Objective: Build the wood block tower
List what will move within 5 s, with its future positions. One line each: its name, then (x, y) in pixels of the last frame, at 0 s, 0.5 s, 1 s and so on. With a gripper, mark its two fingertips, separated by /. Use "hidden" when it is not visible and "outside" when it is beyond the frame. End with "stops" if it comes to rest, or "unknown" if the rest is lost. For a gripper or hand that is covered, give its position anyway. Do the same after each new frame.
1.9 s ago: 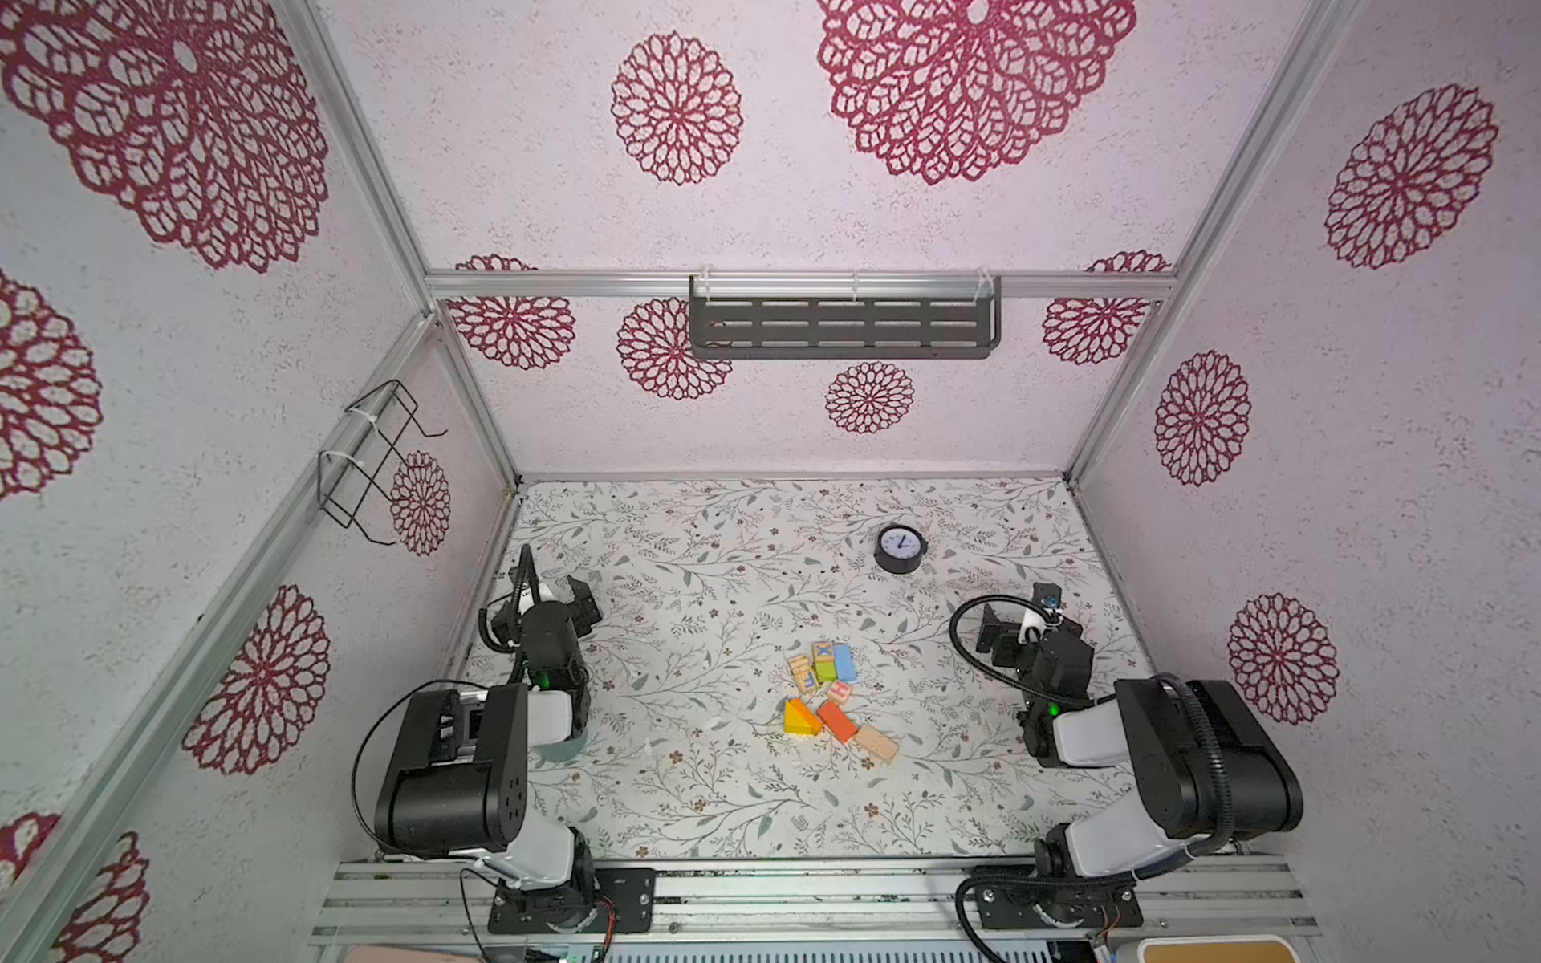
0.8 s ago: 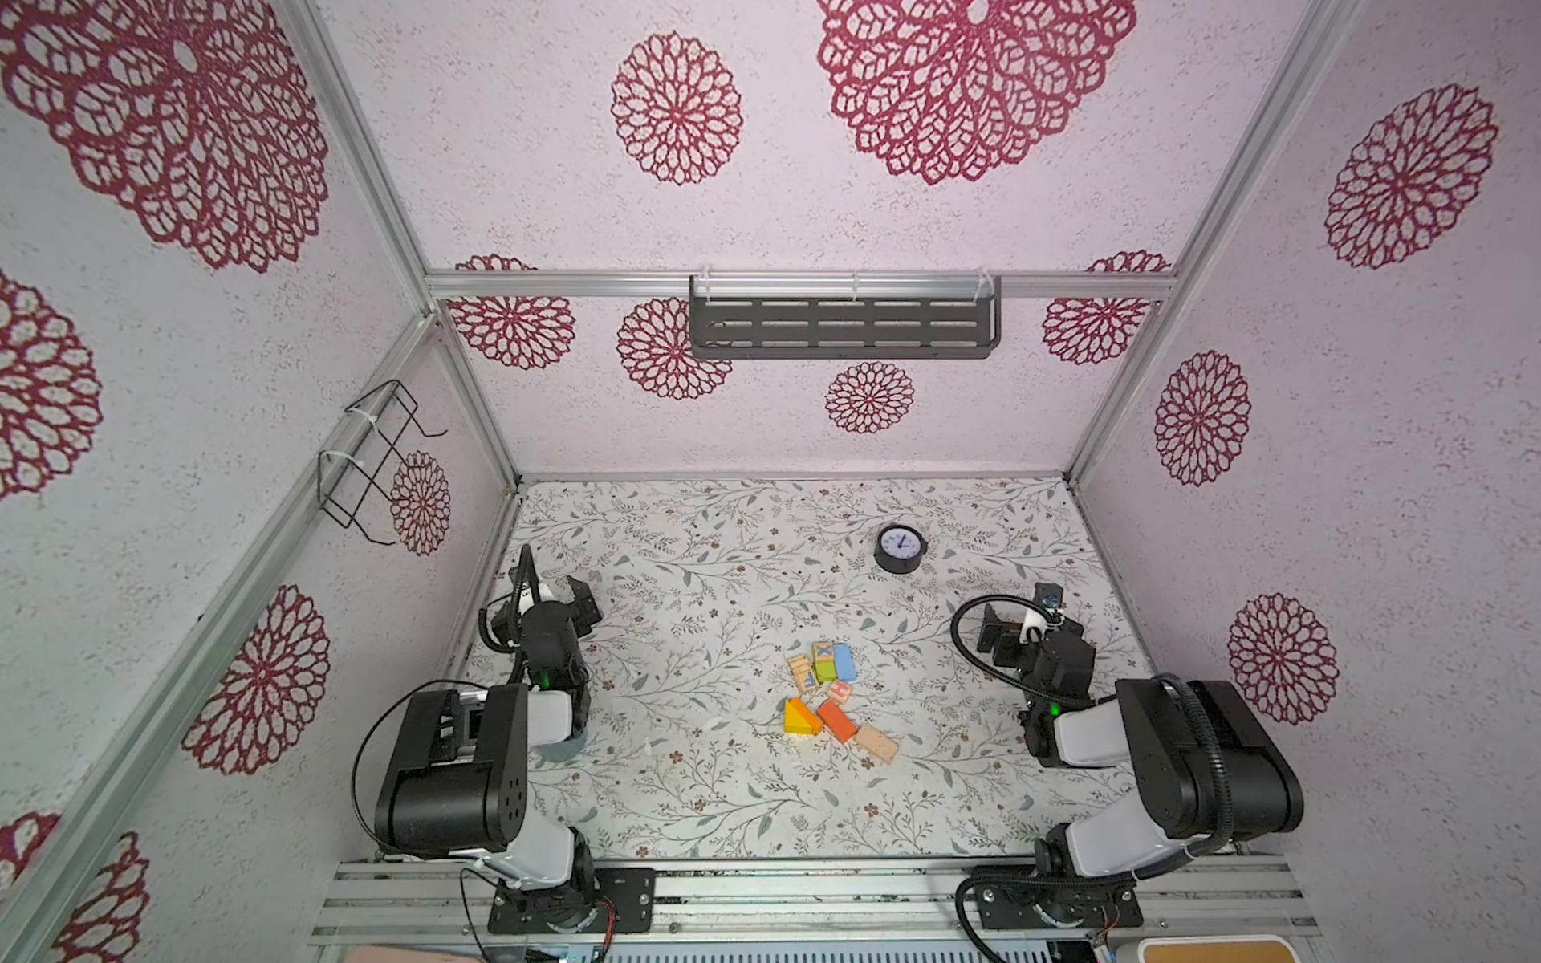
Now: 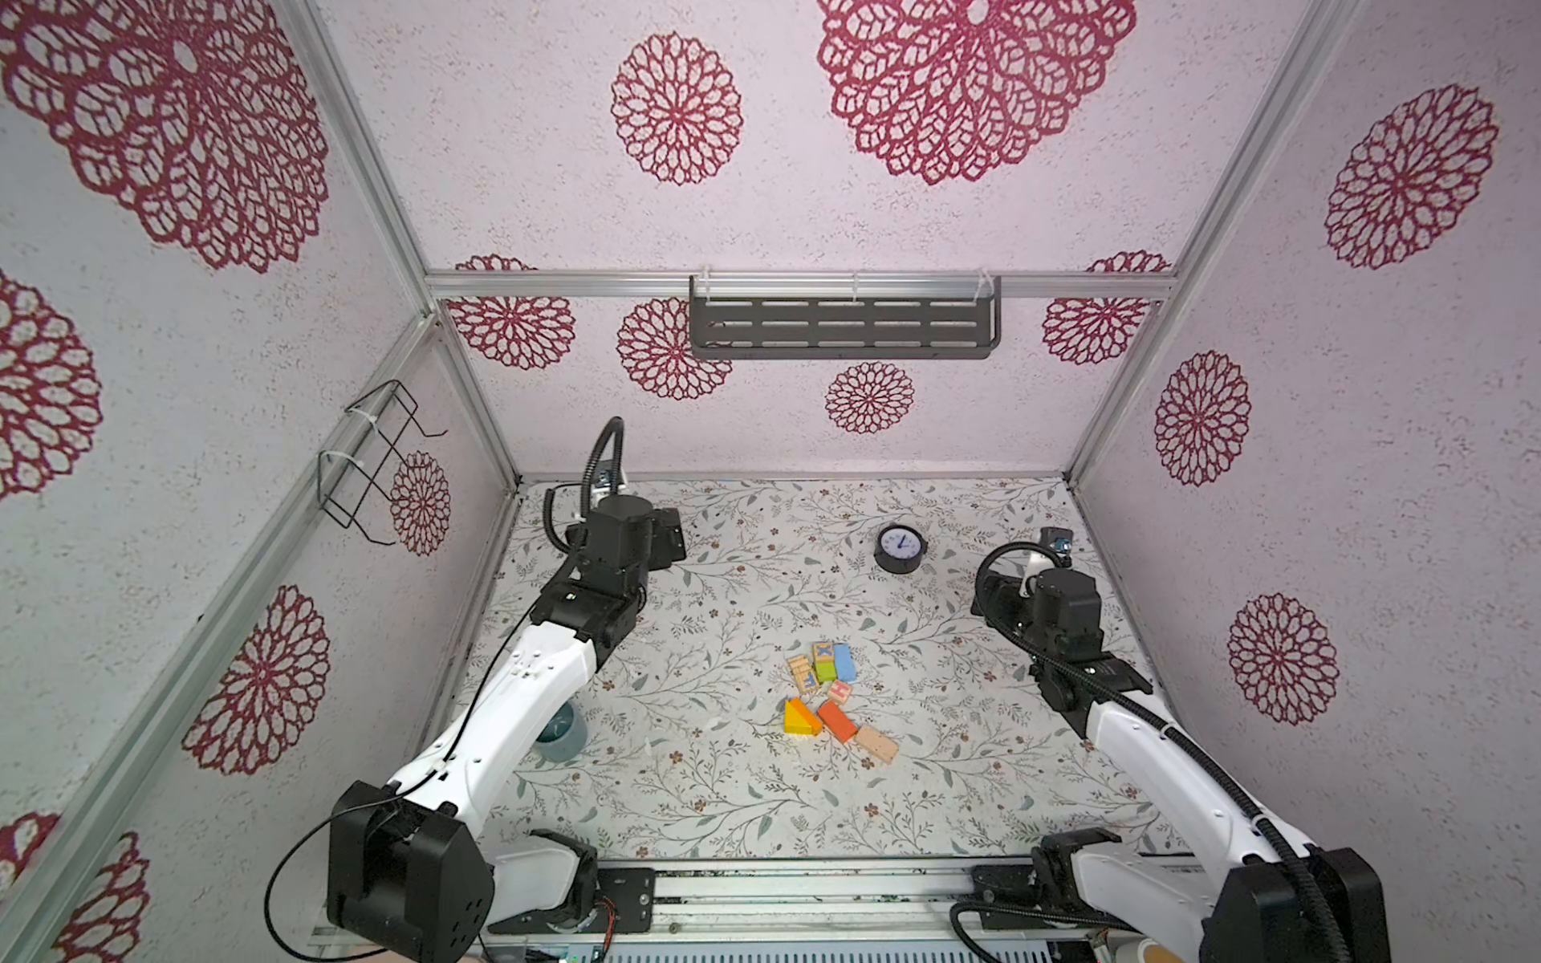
robot's left gripper: (597, 525)/(664, 514) (627, 615)/(694, 604) (593, 657)/(660, 633) (595, 672)/(662, 648) (607, 671)/(673, 648) (614, 668)/(678, 645) (618, 668)/(683, 646) (621, 667)/(685, 645) (630, 658)/(694, 639) (662, 638)/(726, 625) (673, 637)/(736, 626)
robot's right gripper: (980, 572)/(1036, 582) (895, 615)/(932, 612) (828, 674)/(842, 667) (803, 710)/(821, 697) (809, 667)/(835, 656) (807, 656)/(834, 649) (811, 658)/(835, 653) (816, 657)/(833, 654) (819, 654)/(836, 651) (868, 628)/(887, 627) (882, 637)/(900, 637)

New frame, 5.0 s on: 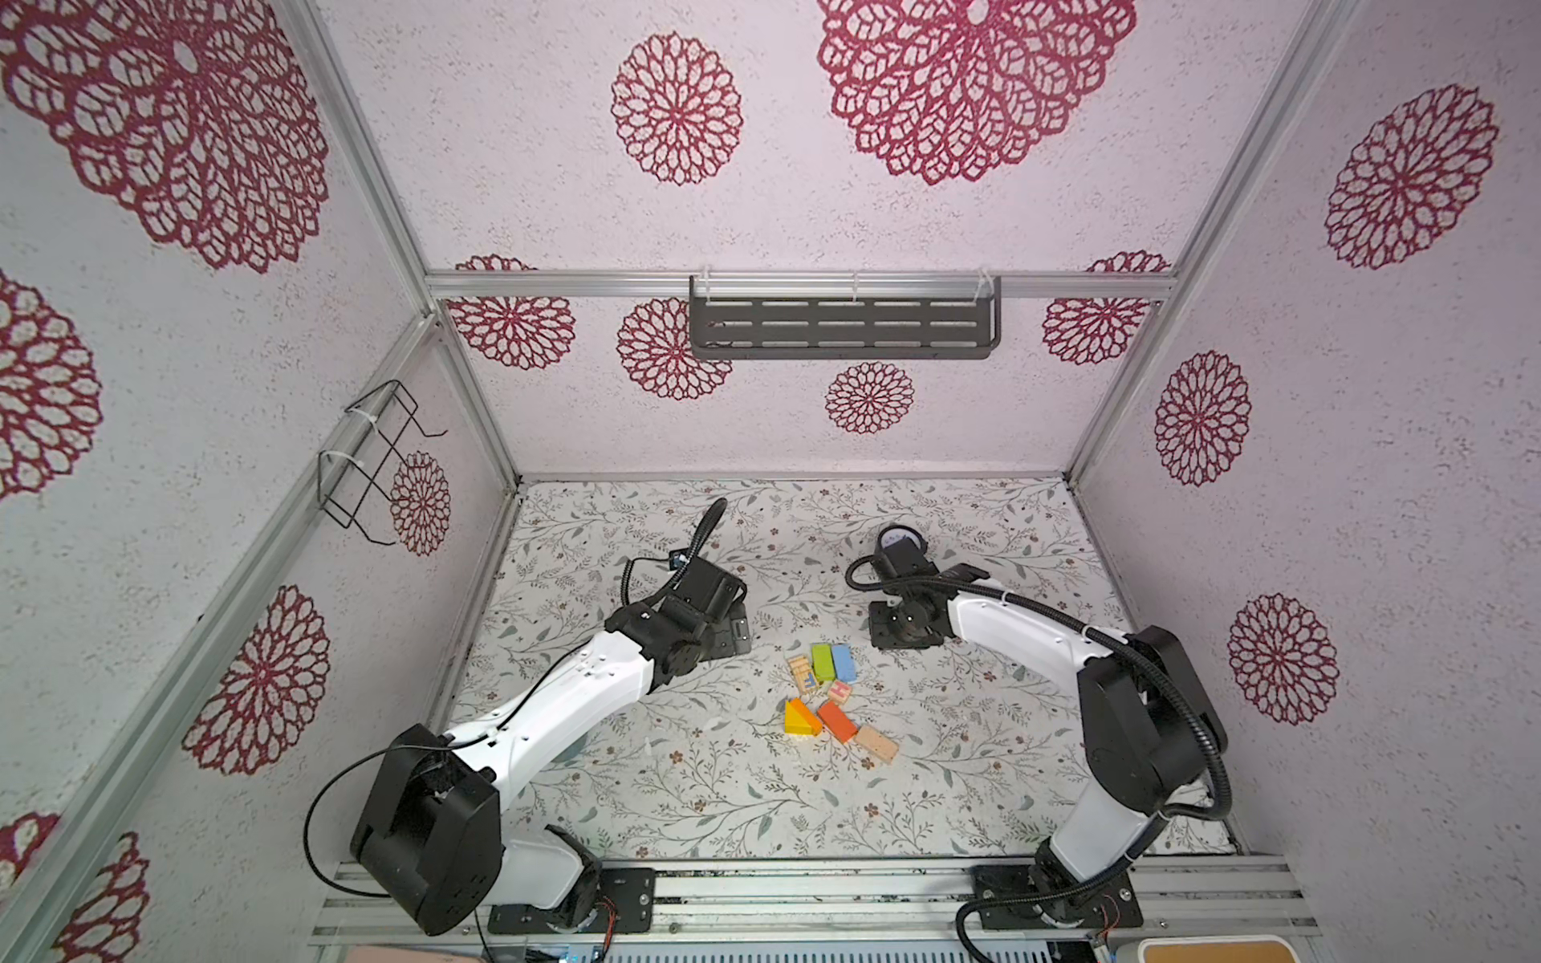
robot's left gripper: (673, 638)/(735, 626) (645, 648)/(707, 630) (642, 659)/(704, 641) (645, 662)/(706, 644) (637, 658)/(699, 639) (621, 669)/(684, 647) stops
robot's right gripper: (879, 635)/(897, 635) (815, 597)/(832, 596) (805, 594)/(821, 593) (798, 598)/(822, 597) (801, 605)/(826, 601) (778, 613)/(805, 604) (783, 654)/(809, 644) (779, 658)/(805, 647) (779, 663)/(806, 652) stops

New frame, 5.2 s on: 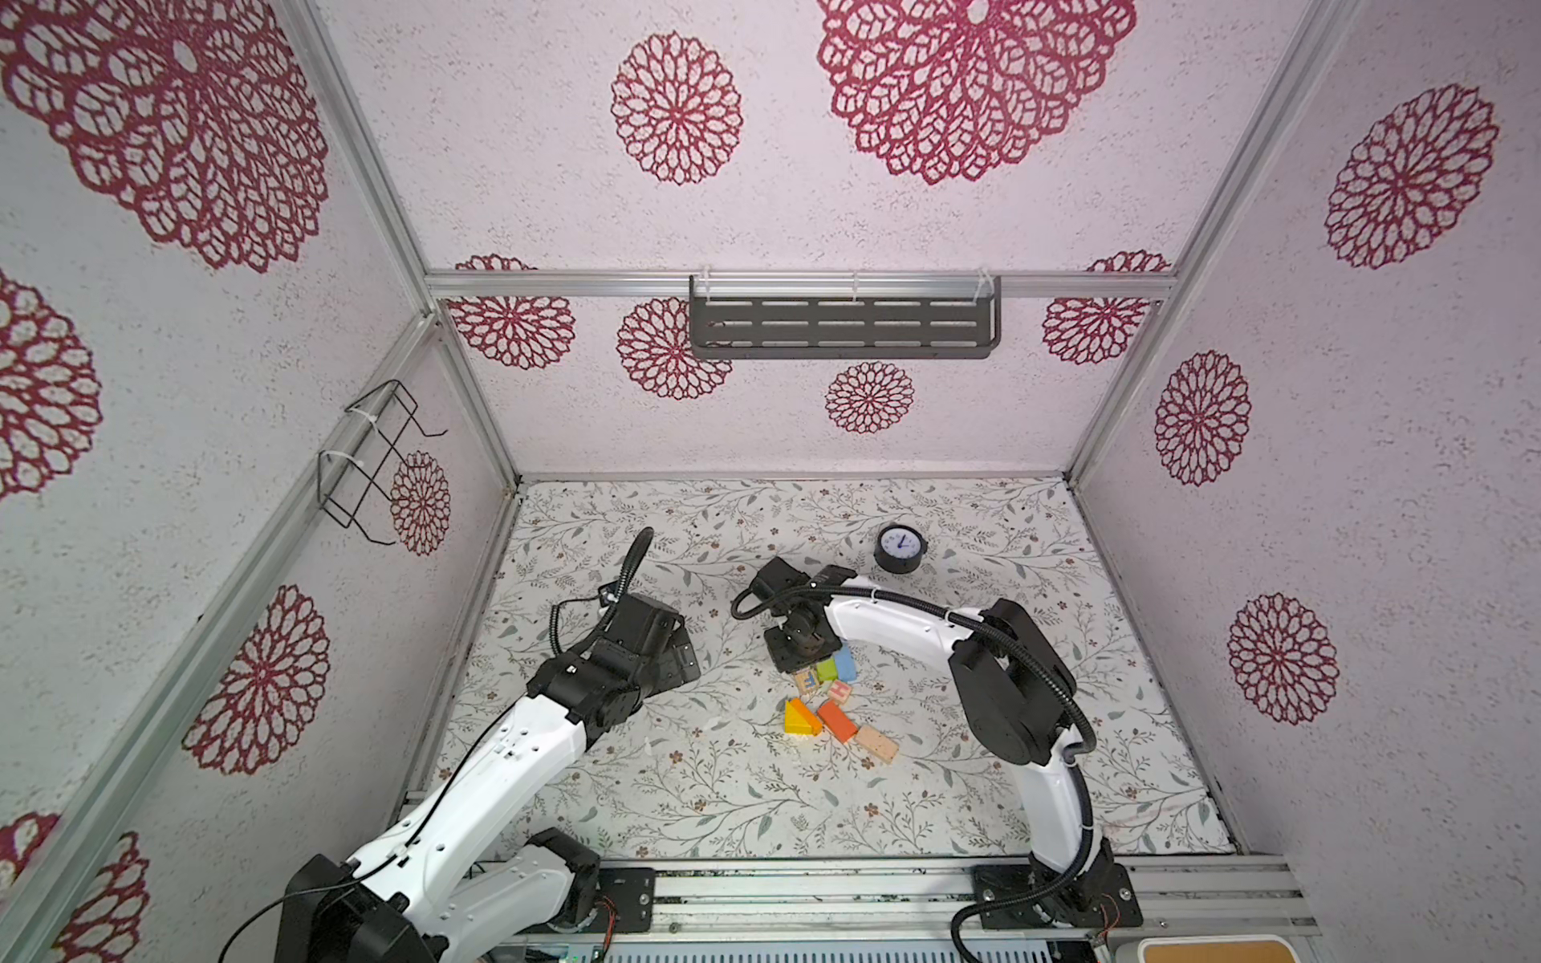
small natural wood block: (802, 667) hidden (809, 596) stops
robot's left gripper: (623, 673)/(686, 651) (645, 623)/(708, 604) (639, 611)/(698, 588) (640, 617)/(697, 592) (637, 630)/(694, 605) (635, 635)/(692, 609) stops
robot's right gripper: (786, 661)/(802, 654) (795, 589)/(812, 586) (804, 586)/(820, 583) (799, 571)/(815, 568) (796, 570)/(811, 567) (796, 576)/(811, 573) (796, 579)/(811, 576) stops

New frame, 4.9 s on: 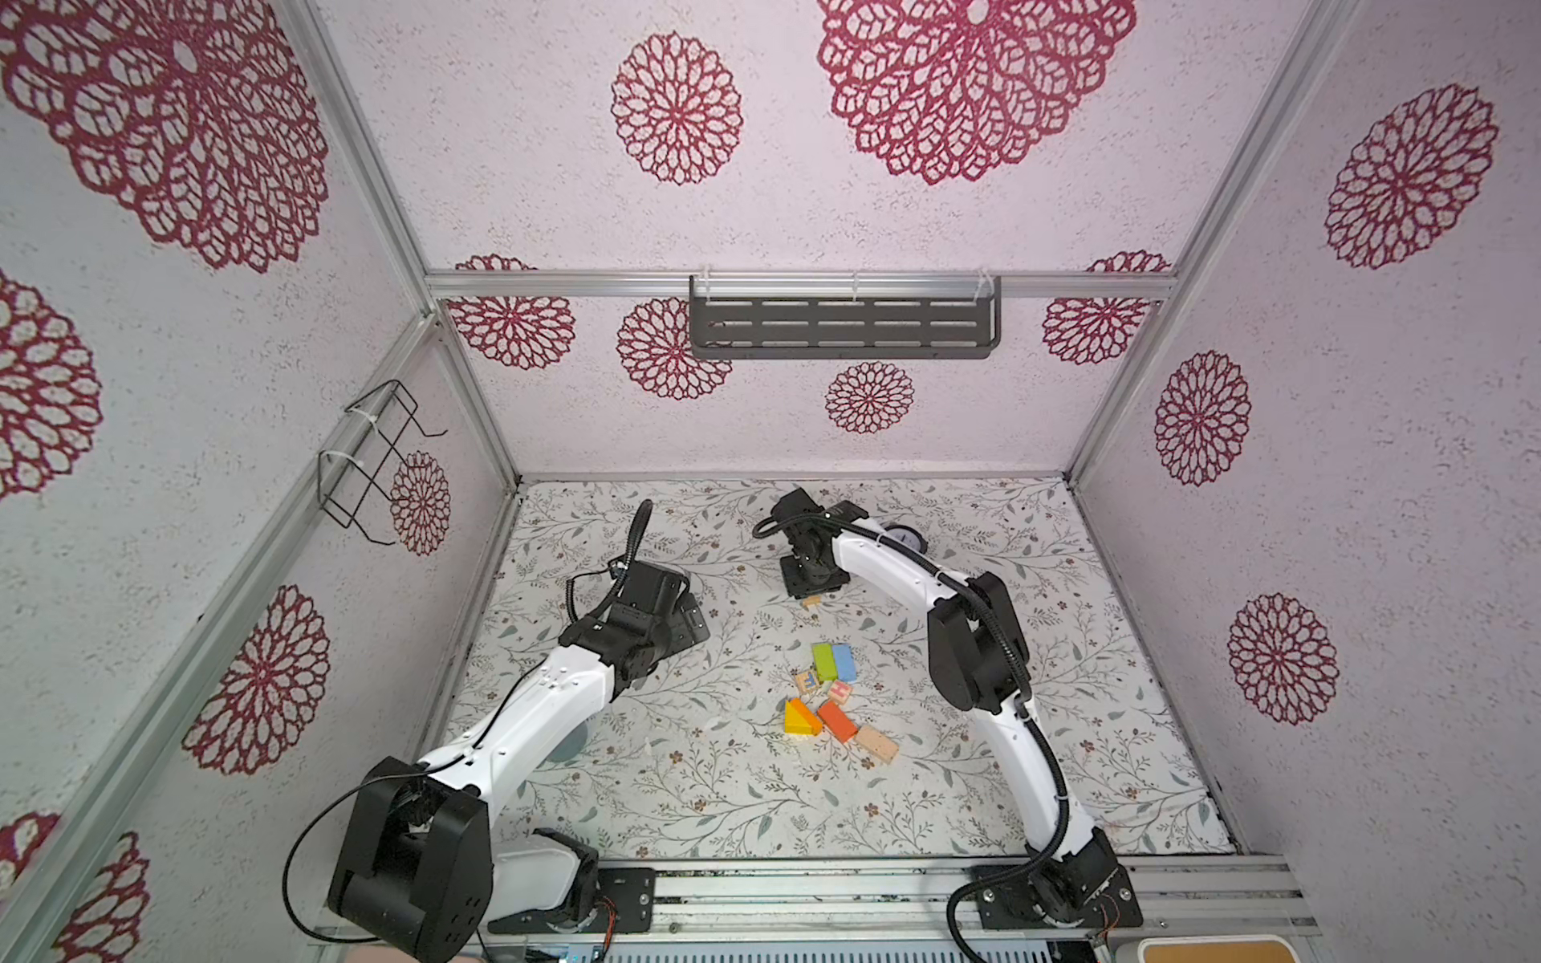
robot's left gripper: (638, 643)/(694, 617) (639, 644)/(695, 618) (669, 619)/(729, 601) (683, 631)/(744, 616) (665, 651)/(725, 634) (661, 659)/(722, 642) (659, 659)/(720, 642) (653, 659)/(713, 639) (646, 656)/(706, 636) (647, 643)/(707, 623) (661, 620)/(722, 603)
robot's right gripper: (801, 588)/(819, 584) (796, 589)/(823, 584) (818, 575)/(835, 572) (856, 658)/(875, 653) (829, 713)/(848, 702) (833, 731)/(858, 716) (831, 737)/(851, 725) (810, 722)/(826, 712) (779, 704)/(795, 696) (782, 652)/(798, 645) (807, 611)/(825, 606)

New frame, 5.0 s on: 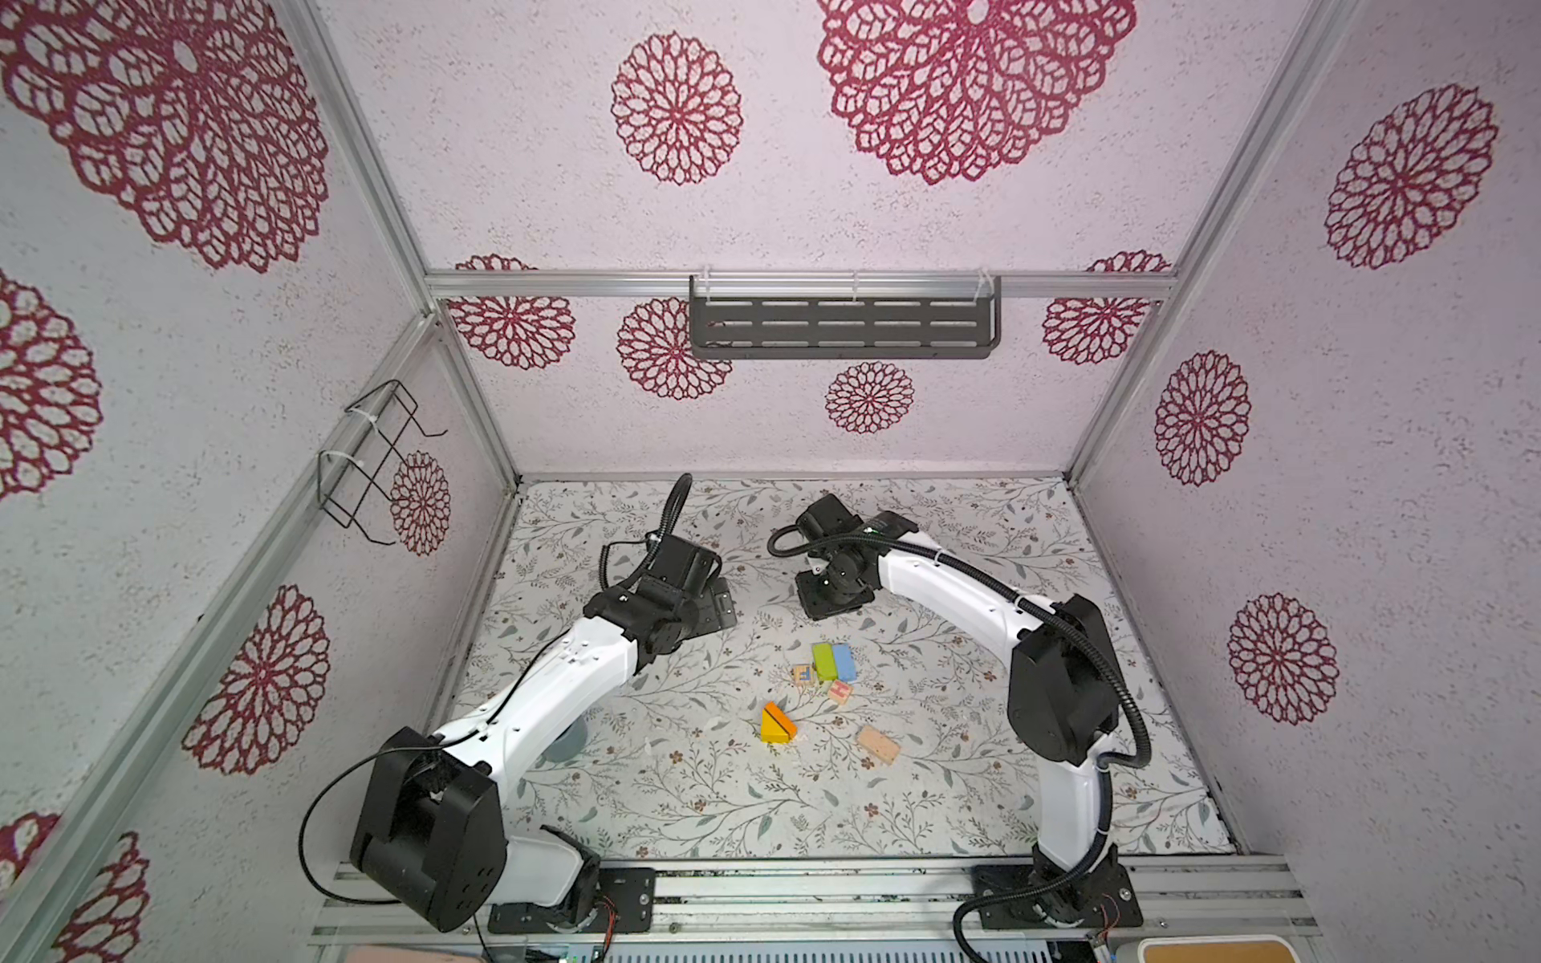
robot's left gripper: (662, 620)/(722, 602) (669, 612)/(727, 593) (671, 607)/(728, 588) (670, 611)/(727, 592) (670, 613)/(727, 595) (670, 615)/(727, 596) (669, 616)/(726, 598) (670, 619)/(727, 602) (759, 613)/(792, 612) (799, 638)/(836, 639) (801, 649)/(838, 649)
robot's right gripper: (808, 609)/(825, 605) (809, 591)/(826, 587) (802, 584)/(818, 581) (806, 588)/(822, 585) (806, 593)/(823, 590) (805, 595)/(823, 591) (802, 598)/(826, 593) (799, 591)/(830, 585) (881, 587)/(918, 589) (922, 618)/(957, 627) (920, 612)/(956, 621)

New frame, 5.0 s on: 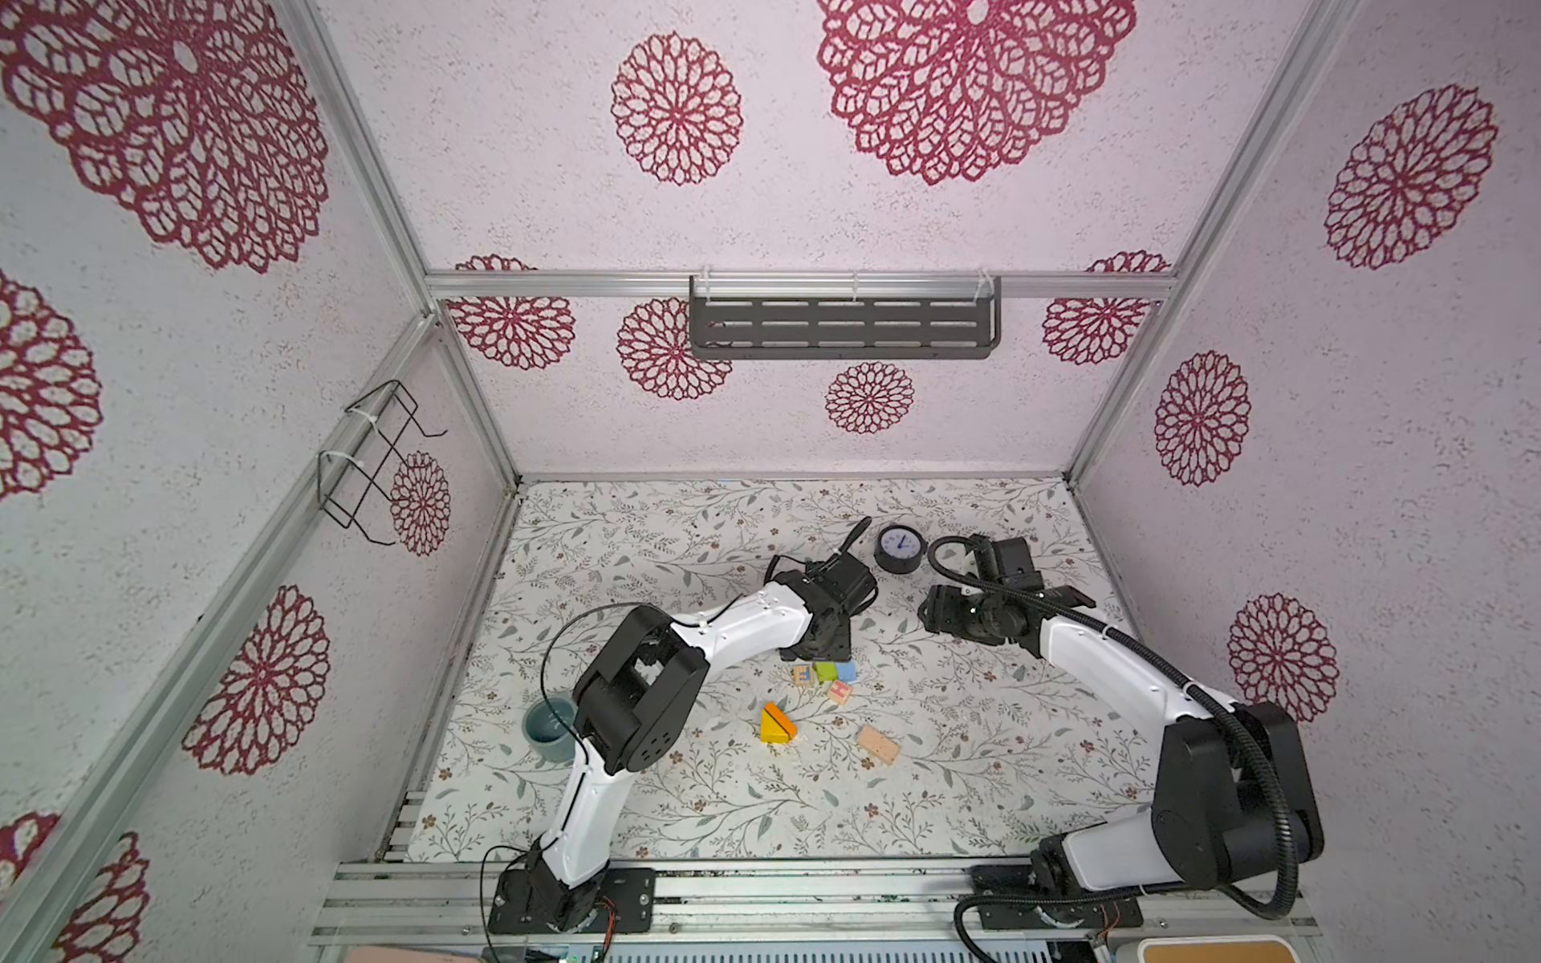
green rectangular block: (824, 660) (824, 660) (822, 661) (811, 664) (795, 653) (771, 618) (784, 627) stops
robot's left gripper: (801, 649)/(838, 649) (796, 654)/(834, 655) (800, 657)/(836, 658) (805, 658)/(827, 659) (786, 642)/(808, 644) (744, 588)/(769, 589) (700, 613)/(742, 610) (739, 633)/(787, 620) (753, 637)/(798, 619) (757, 641)/(800, 624) (758, 641)/(786, 632)

